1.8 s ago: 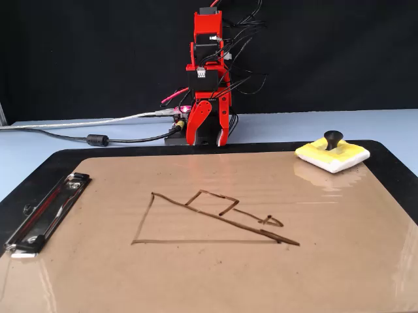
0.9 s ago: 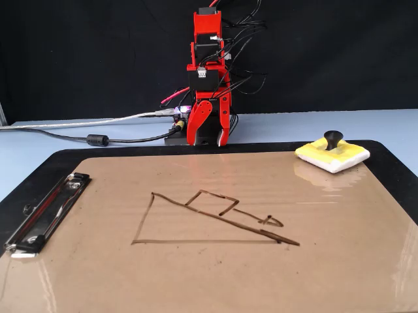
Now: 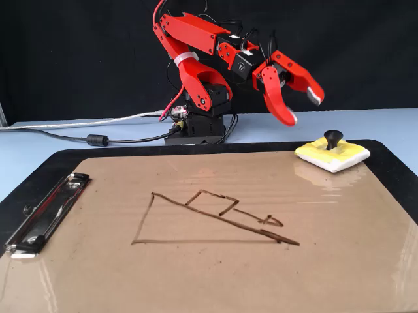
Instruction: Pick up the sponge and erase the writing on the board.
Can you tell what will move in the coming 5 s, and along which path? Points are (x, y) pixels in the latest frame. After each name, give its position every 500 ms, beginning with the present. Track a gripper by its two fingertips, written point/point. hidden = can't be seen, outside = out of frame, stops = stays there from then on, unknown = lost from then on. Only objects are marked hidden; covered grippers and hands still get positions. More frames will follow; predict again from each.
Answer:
yellow and white sponge with black knob: (332, 153) (332, 153) (332, 153) (332, 153) (332, 153) (331, 151) (330, 149) (325, 152) (308, 177) (290, 201) (273, 217)
red robot gripper: (293, 124)/(318, 104) (315, 117)/(336, 104) (329, 132)/(348, 120) (339, 146)/(354, 134) (331, 152)/(345, 140) (332, 152)/(344, 140) (333, 152)/(344, 141) (330, 156)/(340, 146) (310, 179)/(324, 172) (290, 201)/(308, 197) (271, 217)/(292, 215)

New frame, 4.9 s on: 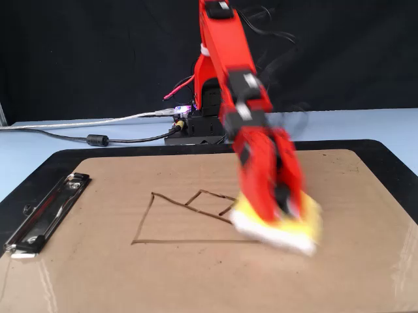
yellow and white sponge with black knob: (276, 220) (260, 201) (255, 209) (262, 234) (256, 225) (244, 211) (231, 196) (223, 188) (219, 202) (216, 228) (220, 202)
red robot gripper: (274, 220)/(295, 218) (258, 205)/(277, 202) (255, 215)/(272, 212) (265, 241)/(280, 239) (259, 231)/(274, 229) (246, 216)/(260, 215) (232, 200)/(247, 200) (221, 192)/(235, 193) (214, 207)/(229, 208) (209, 235)/(226, 236) (216, 206)/(232, 206)

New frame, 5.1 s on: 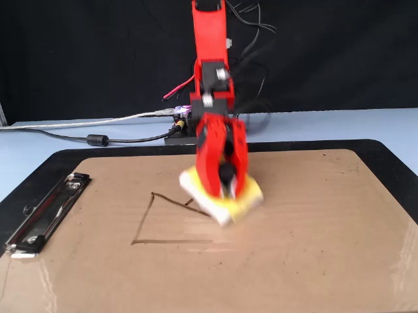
yellow and white sponge with black knob: (221, 193) (225, 179) (202, 190) (199, 177) (195, 169) (187, 176) (156, 189) (141, 196) (129, 202) (125, 213) (134, 233)
red robot gripper: (218, 197)/(234, 198) (225, 183)/(239, 184) (197, 194)/(212, 196) (192, 182)/(205, 184) (186, 173)/(199, 175) (177, 181)/(191, 184) (140, 192)/(155, 196) (121, 200)/(137, 205) (107, 207)/(122, 212) (102, 219)/(118, 224) (111, 239)/(128, 243)

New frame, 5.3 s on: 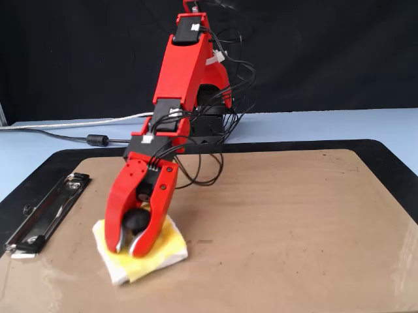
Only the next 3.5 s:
yellow and white sponge with black knob: (140, 245) (177, 211) (215, 202) (272, 175) (333, 151) (340, 151) stops
red robot gripper: (116, 252)/(134, 255) (161, 216)/(177, 218) (207, 207)/(223, 207) (276, 179)/(290, 175) (347, 157)/(356, 146) (343, 157)/(354, 147) (275, 148)/(295, 142) (206, 139)/(235, 138)

